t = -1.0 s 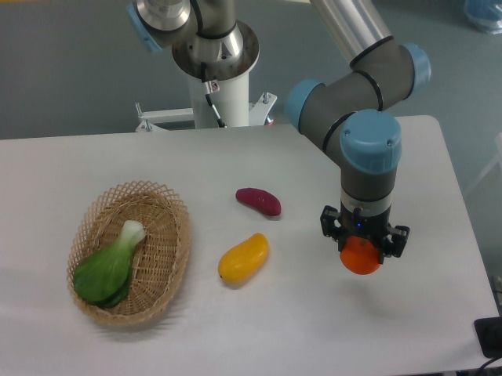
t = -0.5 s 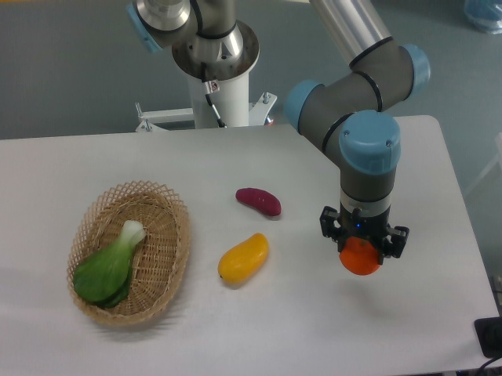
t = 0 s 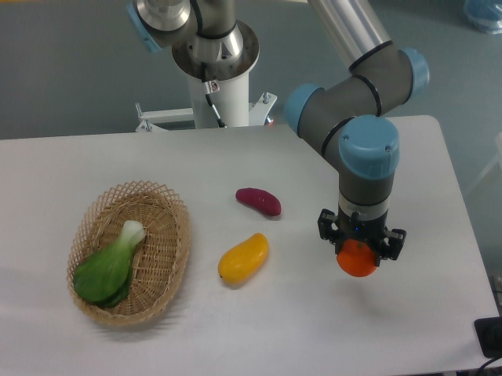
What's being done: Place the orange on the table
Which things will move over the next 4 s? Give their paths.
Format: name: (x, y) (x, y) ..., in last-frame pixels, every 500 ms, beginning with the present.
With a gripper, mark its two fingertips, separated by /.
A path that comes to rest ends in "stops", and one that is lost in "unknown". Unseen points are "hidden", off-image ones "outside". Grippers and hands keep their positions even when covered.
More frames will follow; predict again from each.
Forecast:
orange: (357, 258) (345, 260) (325, 251) (352, 263) (379, 275) (374, 279) stops
gripper: (377, 260)/(342, 249) (364, 263)/(330, 252) (343, 254)/(310, 244) (337, 249)/(304, 237) (342, 254)/(302, 241) (348, 261)/(305, 250) (378, 264)/(331, 254) (409, 255)/(362, 243) (431, 246)/(384, 229)

